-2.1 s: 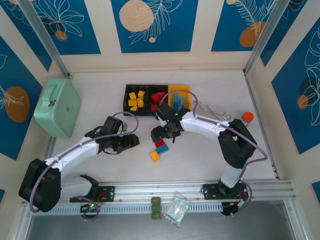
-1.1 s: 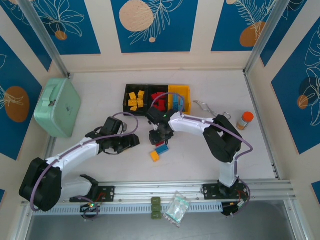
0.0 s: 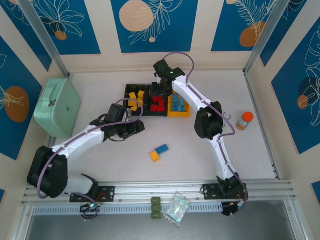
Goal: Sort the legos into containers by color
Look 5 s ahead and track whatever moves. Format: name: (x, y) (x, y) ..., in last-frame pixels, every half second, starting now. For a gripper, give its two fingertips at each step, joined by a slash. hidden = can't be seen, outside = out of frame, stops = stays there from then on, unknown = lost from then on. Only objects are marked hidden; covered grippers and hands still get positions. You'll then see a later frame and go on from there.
blue lego brick: (162, 149) (162, 149) (162, 149) (162, 149) (161, 149) (160, 148) (160, 146) (160, 146) (165, 137) (178, 109) (180, 99)
robot's left gripper: (135, 133)/(144, 129) (135, 133)/(143, 129) (134, 135)/(143, 132) (130, 141)/(139, 139) (130, 143)/(139, 140) (129, 145)/(138, 142) (129, 147)/(138, 143) (128, 148)/(137, 145) (131, 145)/(139, 142) (138, 136)/(146, 133) (140, 135)/(149, 132)
robot's right gripper: (154, 95)/(161, 95) (154, 97)/(164, 96) (159, 100)/(169, 99) (164, 128)/(177, 126) (165, 146)/(179, 146) (160, 152)/(172, 153) (153, 143)/(165, 145) (156, 148)/(165, 147) (163, 139)/(168, 138) (177, 111)/(182, 111) (178, 95)/(182, 95)

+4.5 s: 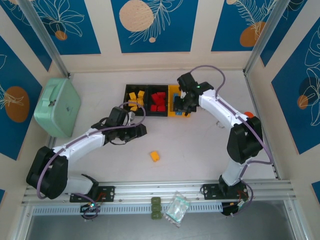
blue lego brick: (178, 109) (180, 99) (181, 92) stops
yellow lego brick: (155, 157) (155, 157) (155, 157) (155, 157) (155, 157) (155, 157) (157, 157) (154, 155) (150, 153) (135, 124) (135, 104)
robot's left gripper: (138, 136)/(146, 133) (140, 135)/(149, 132) (140, 135)/(149, 132) (140, 136)/(148, 133) (138, 144)/(148, 142) (147, 156)/(159, 154) (154, 151)/(165, 151) (152, 156)/(160, 157) (148, 151)/(153, 152) (133, 124)/(137, 124) (133, 104)/(137, 104)
robot's right gripper: (177, 110)/(182, 111) (178, 94)/(182, 95) (179, 92)/(184, 92) (176, 93)/(184, 93) (181, 103)/(191, 105) (190, 125)/(201, 128) (196, 131)/(206, 135) (190, 141)/(199, 145) (184, 147)/(193, 151) (169, 143)/(178, 145) (166, 142)/(176, 144)

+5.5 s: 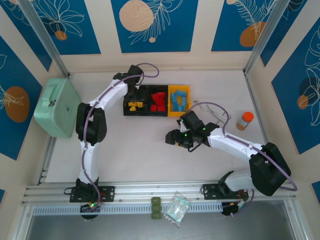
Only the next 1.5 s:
robot's left gripper: (133, 101)/(141, 101) (124, 112)/(134, 111) (106, 114)/(124, 112) (84, 115)/(103, 112)
robot's right gripper: (168, 142)/(177, 144) (169, 130)/(181, 132) (177, 110)/(194, 113) (209, 109)/(227, 112)

